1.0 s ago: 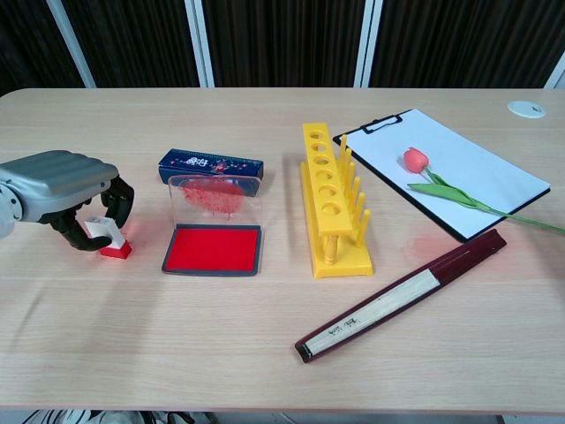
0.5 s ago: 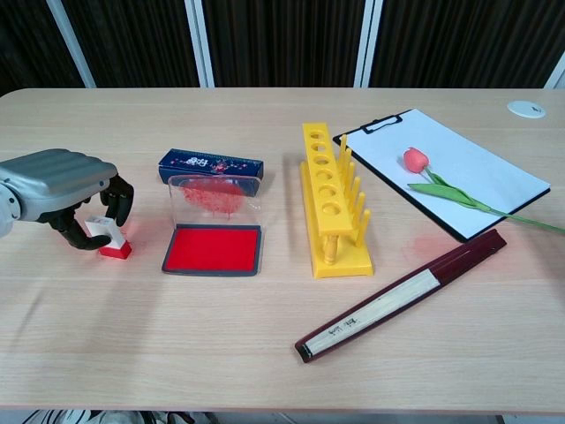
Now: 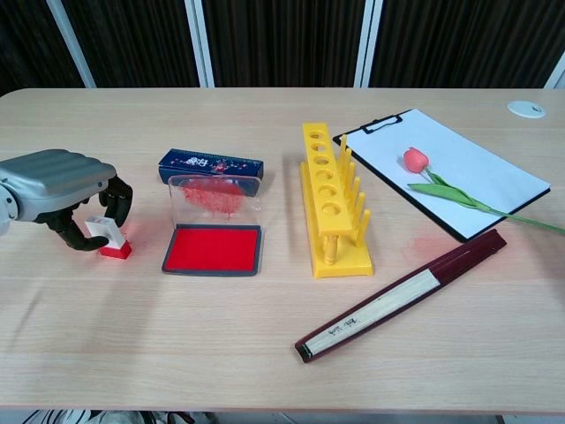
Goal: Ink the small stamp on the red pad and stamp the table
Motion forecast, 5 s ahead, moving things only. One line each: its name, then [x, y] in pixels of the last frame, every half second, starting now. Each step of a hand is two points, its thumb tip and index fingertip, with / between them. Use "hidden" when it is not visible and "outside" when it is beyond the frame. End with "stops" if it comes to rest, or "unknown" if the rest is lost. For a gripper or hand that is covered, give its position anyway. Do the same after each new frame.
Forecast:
small white and red stamp: [109, 238] [109, 238] [109, 238] [108, 231] [149, 223] [188, 224] [200, 231] [202, 233] [200, 228] [193, 237] [184, 231]
five-fingered robot hand: [106, 240]/[116, 225] [107, 242]/[117, 227] [110, 241]/[117, 228] [111, 235]/[115, 221] [154, 228]/[156, 213] [195, 228]/[196, 214] [207, 235]/[211, 220] [209, 238]/[214, 223] [208, 233]/[212, 218] [201, 241]/[205, 226] [192, 235]/[195, 220]

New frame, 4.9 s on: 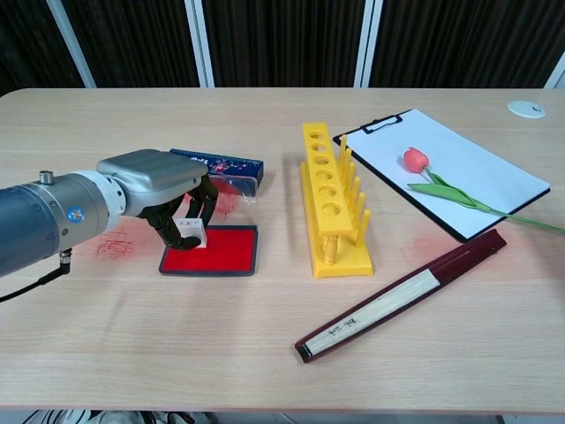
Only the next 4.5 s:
small white and red stamp: [191, 237] [154, 215] [112, 224] [107, 233] [102, 237] [99, 236] stops
five-fingered robot hand: [199, 241]/[202, 226] [161, 218]/[164, 204] [117, 227]/[121, 214] [111, 235]/[115, 222] [106, 240]/[111, 227] [103, 238]/[108, 226] [99, 238]/[109, 225] [93, 239]/[116, 215] [82, 238]/[126, 183] outside

